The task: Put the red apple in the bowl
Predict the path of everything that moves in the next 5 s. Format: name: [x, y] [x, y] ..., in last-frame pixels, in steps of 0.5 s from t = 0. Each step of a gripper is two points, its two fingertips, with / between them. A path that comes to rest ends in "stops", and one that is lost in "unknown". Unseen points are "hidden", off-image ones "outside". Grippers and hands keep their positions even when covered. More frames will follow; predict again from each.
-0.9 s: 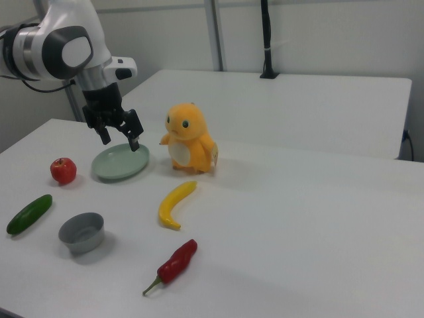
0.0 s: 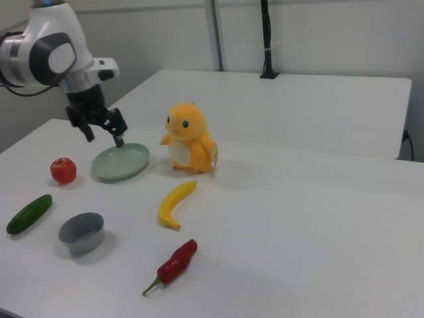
red apple: [64, 171] [64, 171] [64, 171] [64, 171] [64, 171] [63, 171] [62, 171] [60, 171] [58, 175] [67, 198] [73, 218]
gripper: [121, 145]/[94, 141] [80, 144]/[58, 135] [66, 152]/[45, 145] [69, 158]/[48, 153] [69, 166]/[48, 160] [71, 169]/[51, 165] [70, 169]/[54, 165] [67, 154]/[49, 151] [68, 172]/[47, 173] [78, 204]/[58, 206] [83, 208]/[62, 209]

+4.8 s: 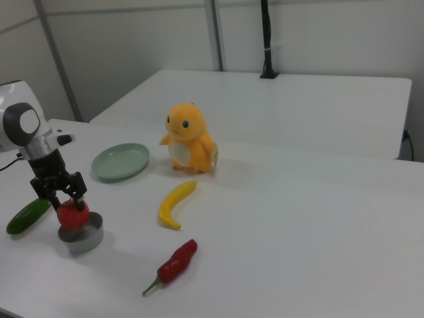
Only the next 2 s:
red apple: [73, 214] [75, 227] stops
gripper: [82, 209]/[62, 210] [85, 205]/[59, 207] [103, 169]/[79, 165] [144, 145]/[123, 134] [139, 149]/[119, 138]

